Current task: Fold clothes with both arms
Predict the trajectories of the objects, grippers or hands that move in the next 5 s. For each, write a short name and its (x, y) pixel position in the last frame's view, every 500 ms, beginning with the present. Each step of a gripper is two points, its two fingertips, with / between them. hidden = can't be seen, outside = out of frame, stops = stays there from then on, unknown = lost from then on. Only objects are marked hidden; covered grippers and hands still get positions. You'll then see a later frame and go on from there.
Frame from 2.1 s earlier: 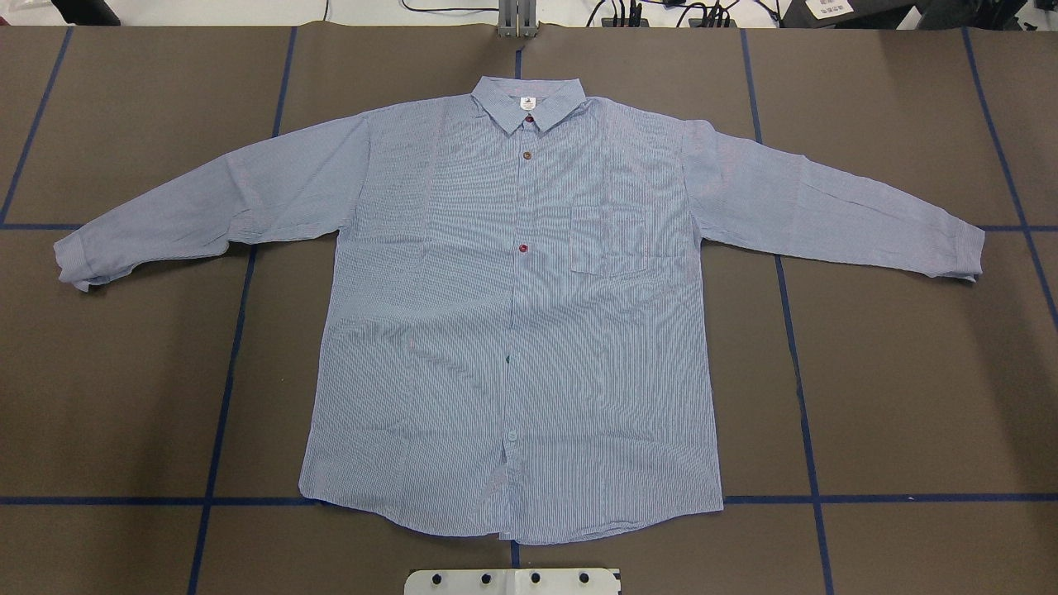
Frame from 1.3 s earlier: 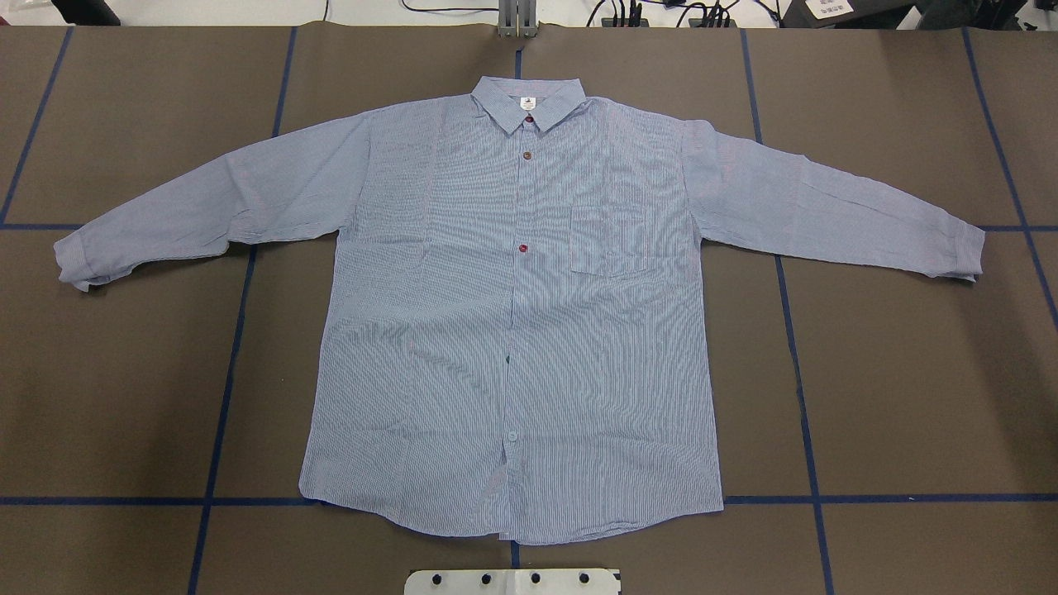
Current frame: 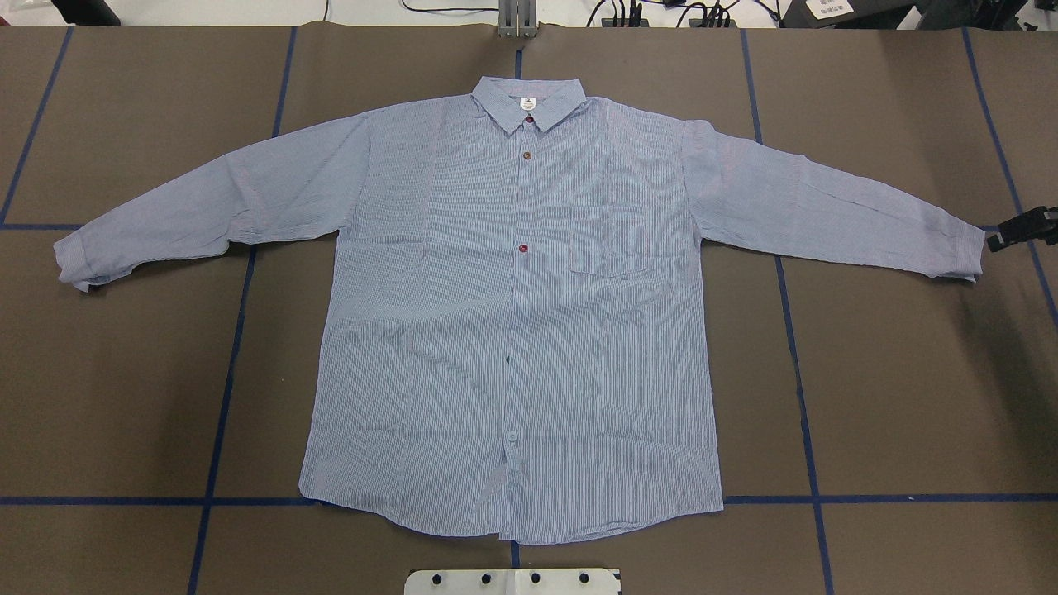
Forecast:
robot's right gripper: (994, 245)/(1046, 238) (953, 242)/(1003, 235) (939, 255)/(990, 250) (940, 261)/(991, 257) (942, 264)/(992, 261) (942, 268)/(984, 265) (939, 266)/(978, 264) (938, 263)/(962, 261) (945, 256)/(955, 256) (951, 232)/(955, 232) (908, 179)/(912, 179)

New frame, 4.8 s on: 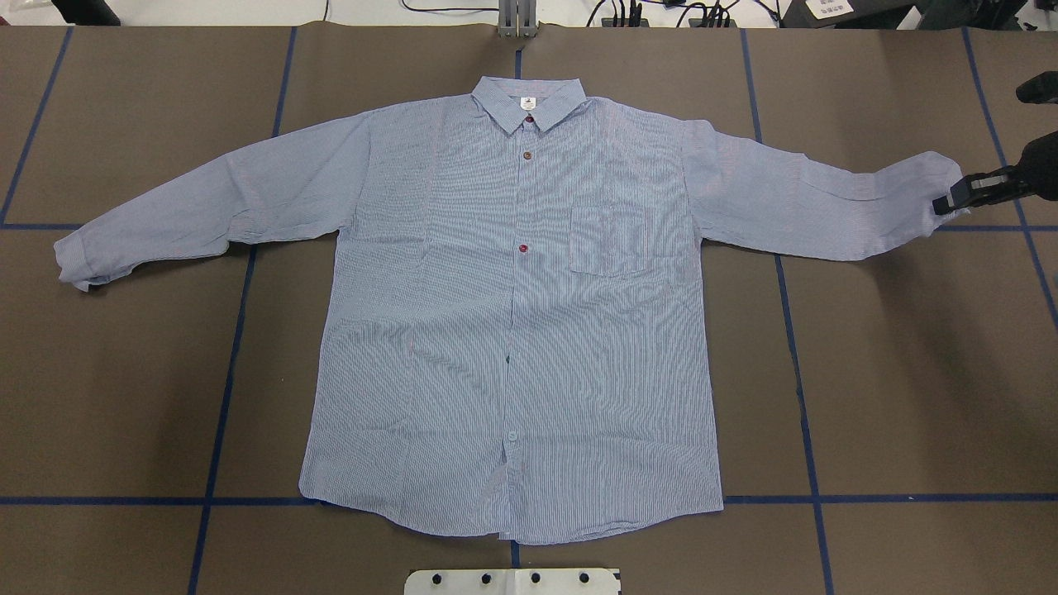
blue striped shirt: (516, 296) (504, 296) (494, 298) (488, 300) stops
robot's right gripper: (933, 205)/(937, 205) (855, 126)/(859, 126) (773, 41)/(777, 41) (670, 15)/(674, 15) (563, 50)/(569, 49) (505, 92)/(510, 91) (472, 158)/(477, 156) (450, 182)/(455, 181) (430, 199)/(436, 197) (398, 221)/(433, 207) (383, 222)/(440, 202)

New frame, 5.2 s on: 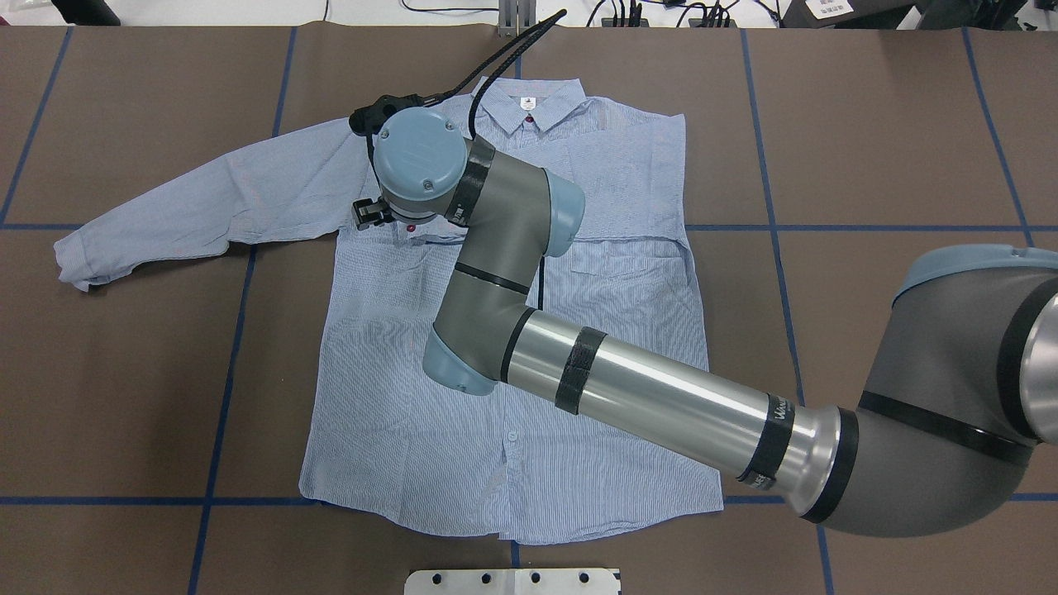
robot's left gripper: outside outside outside/(43, 220) (25, 275)/(84, 254) (29, 282)/(87, 262) (51, 282)/(105, 264) (70, 279)/(106, 267) (96, 270)/(99, 269) (121, 254)/(124, 253) (168, 180)/(171, 179) (237, 116)/(240, 115)
robot's right gripper: (384, 218)/(443, 199) (433, 200)/(495, 185) (519, 175)/(585, 162) (602, 153)/(671, 138) (635, 153)/(705, 136) (639, 154)/(709, 137) (642, 155)/(712, 138) (650, 158)/(720, 141) (677, 165)/(746, 148) (744, 191)/(813, 174) (817, 224)/(886, 205)

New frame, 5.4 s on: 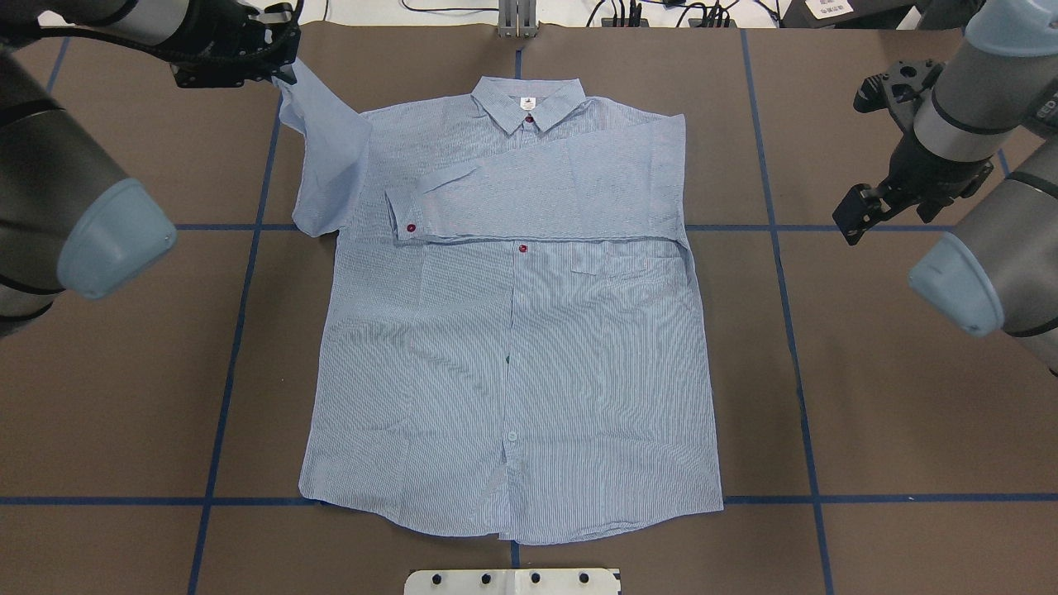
robot's left gripper: (289, 80)/(292, 78) (391, 58)/(394, 55) (437, 57)/(439, 54) (488, 112)/(490, 109) (504, 138)/(506, 135) (534, 180)/(536, 178) (564, 222)/(567, 220) (592, 276)/(595, 274) (587, 278)/(589, 277) (594, 272)/(607, 268) (577, 269)/(637, 260)
robot's right gripper: (850, 239)/(919, 218) (880, 243)/(949, 221) (881, 243)/(951, 221) (881, 242)/(950, 221) (882, 245)/(952, 223) (878, 242)/(947, 220) (876, 241)/(945, 219) (874, 239)/(941, 217) (869, 237)/(936, 215) (861, 238)/(927, 217) (857, 237)/(922, 216)

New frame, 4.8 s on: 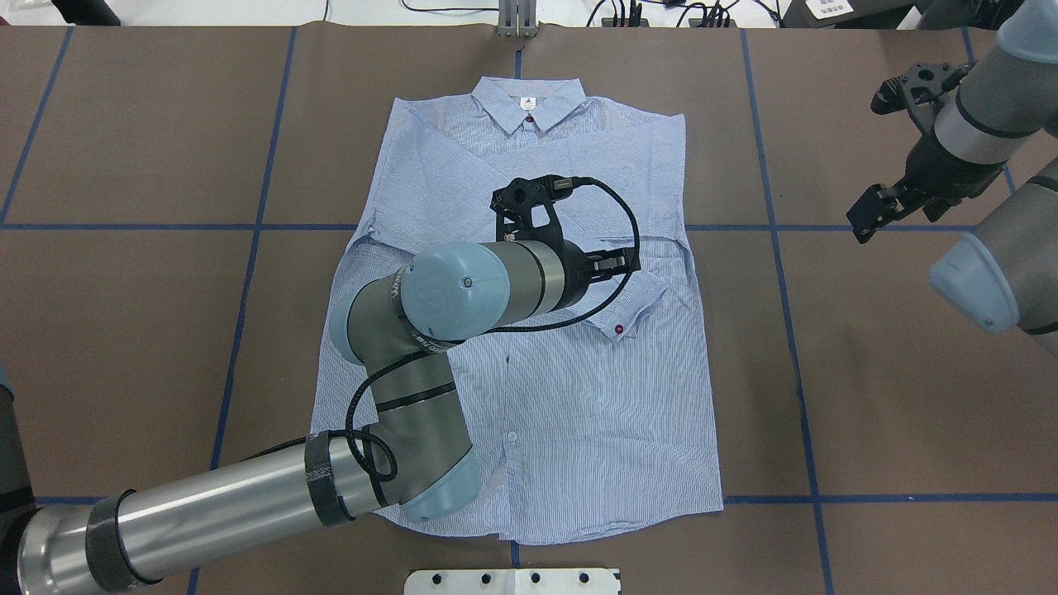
robot's left gripper: (586, 268)/(627, 261) (553, 276)/(614, 268) (480, 294)/(543, 287) (390, 313)/(458, 307) (344, 315)/(413, 308) (339, 313)/(409, 306) stops
robot's right gripper: (860, 237)/(925, 217) (845, 233)/(908, 215) (814, 221)/(878, 212) (757, 260)/(820, 259) (695, 370)/(758, 372) (673, 447)/(735, 448) (688, 469)/(745, 469) (690, 484)/(743, 483) (688, 498)/(736, 495) (694, 501)/(732, 499) (699, 505)/(733, 503)

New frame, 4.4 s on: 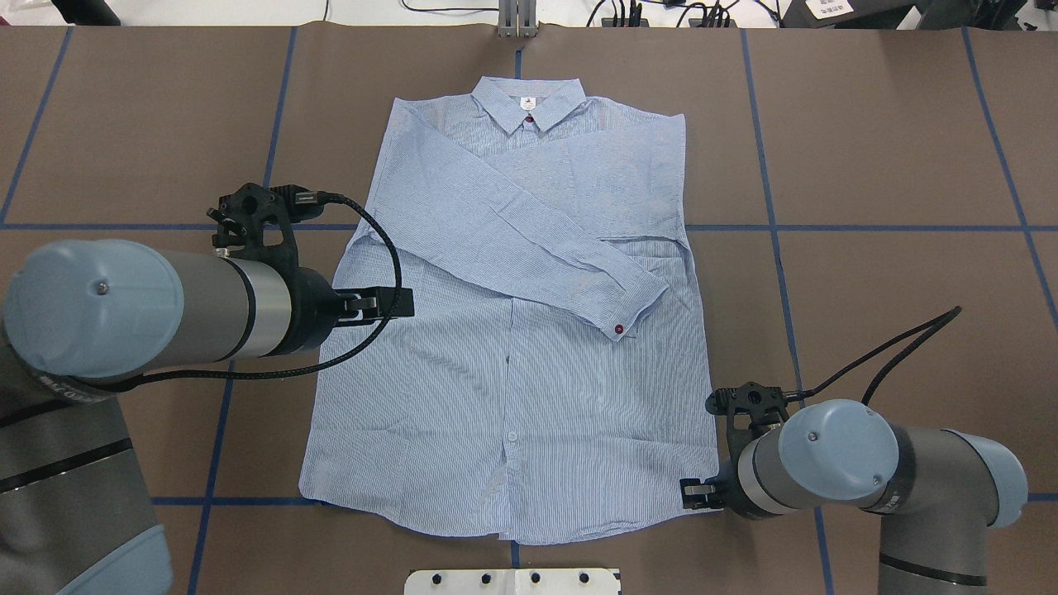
robot's left gripper: (336, 313)/(406, 306) (335, 312)/(406, 305) (334, 309)/(405, 302) (333, 308)/(404, 301) (324, 314)/(395, 306) (293, 382)/(364, 367) (280, 474)/(349, 461) (288, 485)/(348, 474) (289, 484)/(339, 476) (288, 484)/(333, 476) (296, 483)/(326, 478)
robot's right gripper: (691, 501)/(734, 498) (699, 503)/(732, 502) (702, 508)/(731, 507) (716, 510)/(718, 510) (712, 513)/(713, 512) (713, 503)/(714, 503) (714, 496)/(715, 496) (715, 492)/(716, 492) stops

